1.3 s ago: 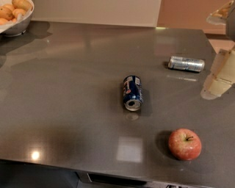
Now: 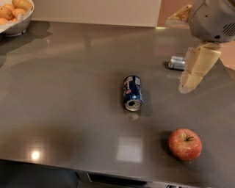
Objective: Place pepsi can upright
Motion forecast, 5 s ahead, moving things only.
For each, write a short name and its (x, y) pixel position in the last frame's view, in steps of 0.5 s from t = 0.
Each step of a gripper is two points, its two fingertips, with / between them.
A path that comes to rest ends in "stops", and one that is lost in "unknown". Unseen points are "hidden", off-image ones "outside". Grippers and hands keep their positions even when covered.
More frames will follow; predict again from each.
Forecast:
blue Pepsi can: (133, 93) (133, 93) (133, 93) (133, 93) (133, 93) (133, 93) (133, 93) (133, 92) (134, 87) (134, 78) (135, 68)
robot gripper: (166, 23)/(181, 91) (140, 38)/(171, 95) (119, 55)/(165, 98) (115, 68)/(167, 98) (112, 79)/(166, 101) (110, 88)/(164, 104) (112, 97)/(158, 105) (118, 98)/(147, 103) (120, 92)/(143, 98) (121, 77)/(140, 89) (122, 62)/(137, 80)

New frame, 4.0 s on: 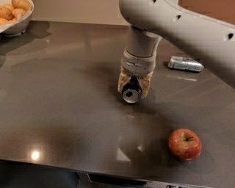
blue Pepsi can: (134, 87) (134, 78) (135, 68) (135, 64) (133, 72) (129, 76) (127, 79) (127, 82) (126, 86) (127, 88) (127, 89)
robot gripper: (120, 92)/(143, 98) (121, 77)/(140, 89) (122, 62)/(137, 80) (122, 55)/(131, 75) (122, 62)/(123, 77) (121, 65)/(119, 77) (121, 66)/(119, 78) (122, 70)/(119, 83) (122, 74)/(120, 88) (122, 76)/(120, 91) (123, 77)/(121, 91)

